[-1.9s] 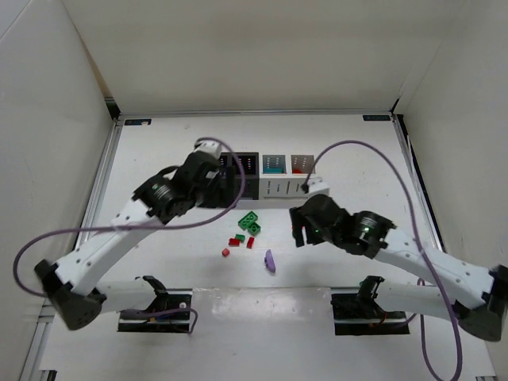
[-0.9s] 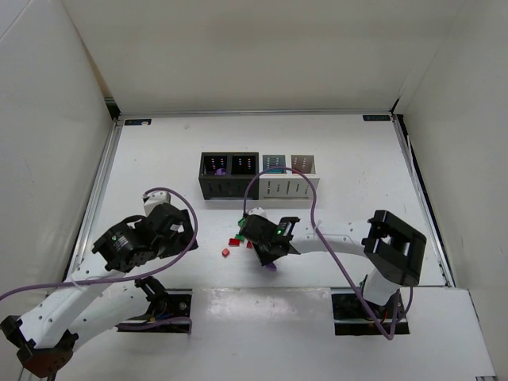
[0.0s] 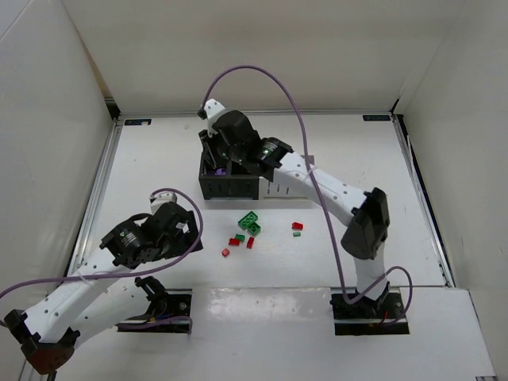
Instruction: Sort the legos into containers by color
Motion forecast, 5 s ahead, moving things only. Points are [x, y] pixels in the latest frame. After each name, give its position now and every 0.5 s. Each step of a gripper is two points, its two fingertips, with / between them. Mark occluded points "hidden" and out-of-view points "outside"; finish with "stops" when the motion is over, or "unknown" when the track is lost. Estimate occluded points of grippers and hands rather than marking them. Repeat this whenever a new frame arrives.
robot's left gripper: [172, 250]/[200, 243] [170, 253]/[198, 246] [169, 252]/[198, 246] [192, 241]/[218, 239] [217, 245]/[235, 245] [218, 253]/[233, 253] [221, 254]/[228, 253] [229, 236]/[235, 236] [291, 156]/[298, 157] [301, 159]/[309, 161] [271, 152]/[296, 159]
robot's right gripper: [203, 156]/[208, 152] [199, 156]/[204, 153] [198, 160]/[211, 151] [240, 158]/[257, 149] [291, 195]/[310, 191] [302, 198]/[321, 195] [308, 199]/[328, 198] [314, 203]/[334, 202] [334, 209]/[354, 214] [355, 214]/[375, 221] [323, 218]/[346, 220]

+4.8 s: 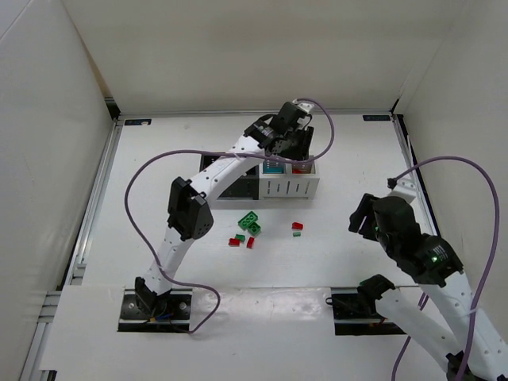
robot's left gripper: [295, 155]/[307, 158] [221, 177]/[249, 182] [188, 214]/[217, 213] [189, 215]/[218, 214] [189, 215]/[218, 215] [189, 215]/[218, 214] [195, 221]/[223, 220] [203, 230]/[229, 231] [220, 241]/[239, 248] [238, 233]/[249, 239] [234, 237]/[247, 242]
robot's right gripper: [350, 216]/[370, 222] [293, 221]/[315, 218] [279, 226]/[299, 222] [286, 226]/[302, 225] [287, 226]/[296, 225] [288, 189]/[298, 188] [297, 159]/[309, 158] [295, 155]/[316, 154] [310, 179]/[332, 179] [314, 179]/[336, 179] [312, 183]/[334, 183]

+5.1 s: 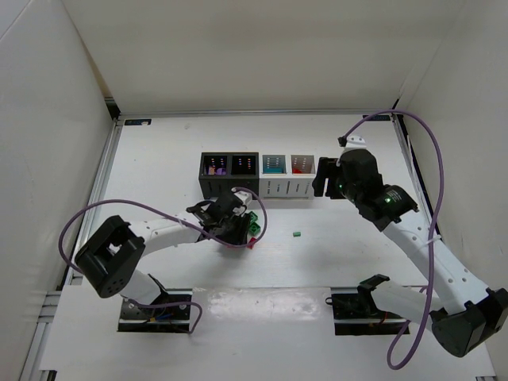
robot's left gripper: [232, 239]/[246, 243] [230, 243]/[240, 246] [228, 245]/[233, 246] [248, 192]/[252, 194] [301, 150]/[305, 153] [300, 153]/[308, 158] [283, 154]/[305, 168] [212, 189]/[241, 195] [169, 211]/[199, 210] [167, 215]/[198, 214] [161, 215]/[192, 213]
robot's right gripper: [312, 183]/[334, 183] [311, 184]/[333, 185] [312, 185]/[333, 186] [336, 184]/[358, 188] [354, 186]/[374, 193] [353, 188]/[373, 196] [338, 196]/[361, 199] [272, 239]/[295, 230] [244, 256]/[263, 248] [240, 248]/[255, 244] [245, 246]/[256, 244]

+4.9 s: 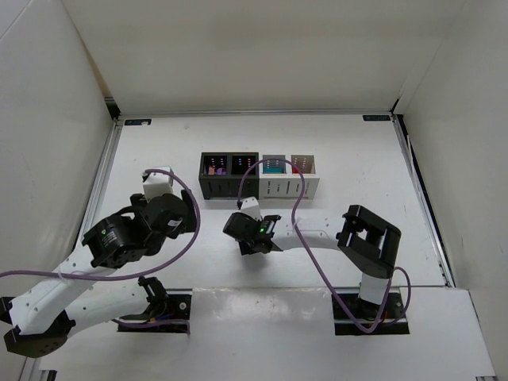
robot's left gripper: [162, 215]/[193, 213] [161, 216]/[192, 213] [164, 215]/[196, 213] [186, 211]/[216, 212] [207, 220]/[235, 223] [214, 236]/[239, 240] [227, 241]/[248, 245] [234, 239]/[248, 242] [236, 239]/[246, 241] [236, 230]/[245, 233] [262, 165]/[273, 168]
robot's right gripper: [245, 247]/[256, 244] [249, 243]/[255, 242] [252, 240]/[256, 239] [301, 176]/[305, 176] [298, 160]/[310, 161] [296, 160]/[317, 160] [316, 184]/[338, 186] [323, 188]/[345, 191] [322, 193]/[344, 197] [326, 193]/[347, 197] [334, 192]/[355, 197]

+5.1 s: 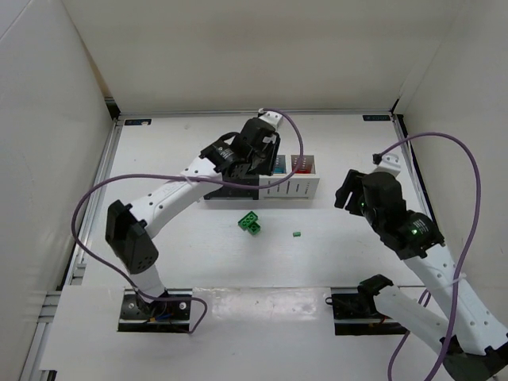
robot's left gripper: [263, 163]/[273, 166] [252, 157]/[262, 159] [241, 163]/[252, 165] [229, 162]/[255, 166] [195, 209]/[223, 209] [176, 235]/[204, 232] [176, 236]/[204, 233] [176, 235]/[203, 232] [176, 235]/[203, 232] [176, 235]/[203, 232] [178, 238]/[205, 235]
robot's right gripper: [336, 192]/[358, 197] [347, 193]/[367, 200] [346, 195]/[366, 201] [328, 205]/[348, 208] [292, 223]/[309, 222] [288, 231]/[302, 230] [288, 232]/[300, 232] [288, 232]/[298, 232] [289, 234]/[296, 234] [287, 230]/[293, 230] [244, 168]/[250, 166]

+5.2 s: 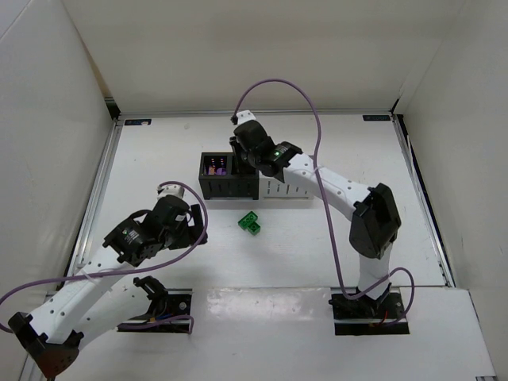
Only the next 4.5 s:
robot's left gripper: [178, 239]/[205, 235] [182, 237]/[209, 235] [186, 235]/[213, 233] [185, 236]/[212, 233] [185, 237]/[212, 234] [185, 237]/[212, 234] [201, 235]/[226, 236] [236, 234]/[261, 240] [245, 233]/[266, 237] [244, 228]/[262, 231]
robot's right gripper: [236, 163]/[242, 161] [230, 165]/[247, 159] [237, 164]/[243, 161] [237, 164]/[244, 162] [240, 165]/[245, 164] [235, 172]/[253, 167] [243, 168]/[262, 163] [298, 193]/[318, 192] [318, 196]/[339, 199] [319, 201]/[339, 203]

